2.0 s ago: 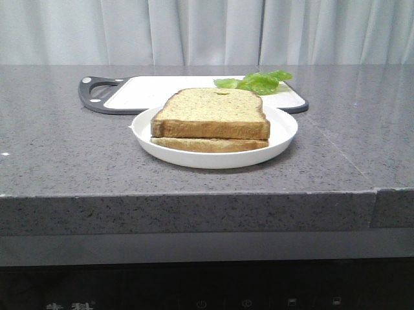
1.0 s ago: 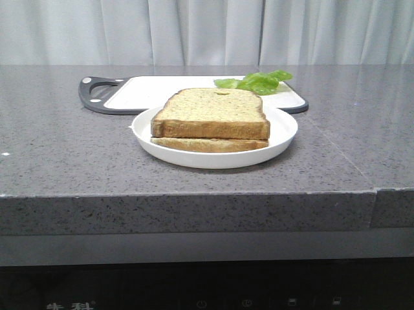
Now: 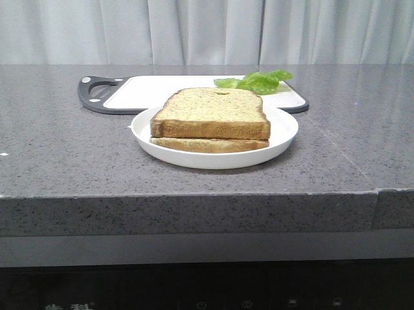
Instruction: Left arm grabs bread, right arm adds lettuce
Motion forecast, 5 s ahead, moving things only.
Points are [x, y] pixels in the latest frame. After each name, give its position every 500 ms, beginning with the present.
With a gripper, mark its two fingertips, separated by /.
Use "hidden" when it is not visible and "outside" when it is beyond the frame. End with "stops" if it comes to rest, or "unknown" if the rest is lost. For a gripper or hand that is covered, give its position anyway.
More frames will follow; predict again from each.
slice of toasted bread: [212, 114] [212, 114] [212, 114] [212, 114] [212, 114] [212, 114] [212, 114] [213, 112] [215, 110] [162, 59] [108, 10]
left gripper: outside outside outside [14, 45]/[88, 25] [138, 92]/[204, 85] [144, 113]/[208, 107] [152, 117]/[208, 110] [169, 109]/[194, 107] [172, 101]/[190, 99] outside outside

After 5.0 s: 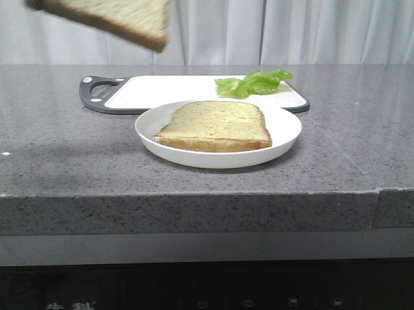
slice of toasted bread: [109, 10] [6, 21] hidden hidden hidden hidden hidden hidden hidden hidden hidden
green lettuce leaf: [253, 84] [253, 84] [253, 84] [252, 84] [250, 85] [250, 74] [236, 37] [223, 68] [215, 89] [215, 96] [215, 103]
right gripper: outside outside [298, 50]/[340, 33] [275, 70]/[306, 57] [264, 86]/[276, 82] [268, 77]/[275, 75] [263, 44]/[269, 42] [252, 75]/[260, 72] [252, 83]/[260, 82] [271, 58]/[279, 60] [290, 34]/[298, 39]

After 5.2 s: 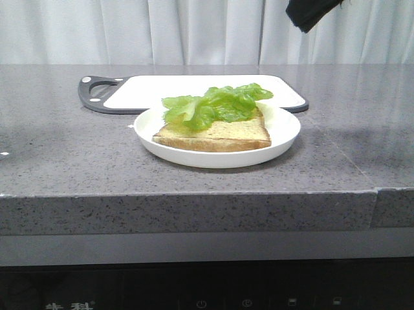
slice of toasted bread: hidden hidden hidden [216, 39] [219, 72] [223, 98] stops
green lettuce leaf: [215, 106] [215, 106] [215, 106] [216, 108] [216, 112] stops
left gripper: outside outside outside [173, 35]/[188, 20] [169, 57]/[188, 40] [155, 62]/[176, 44] [111, 14]/[130, 0] outside outside outside outside

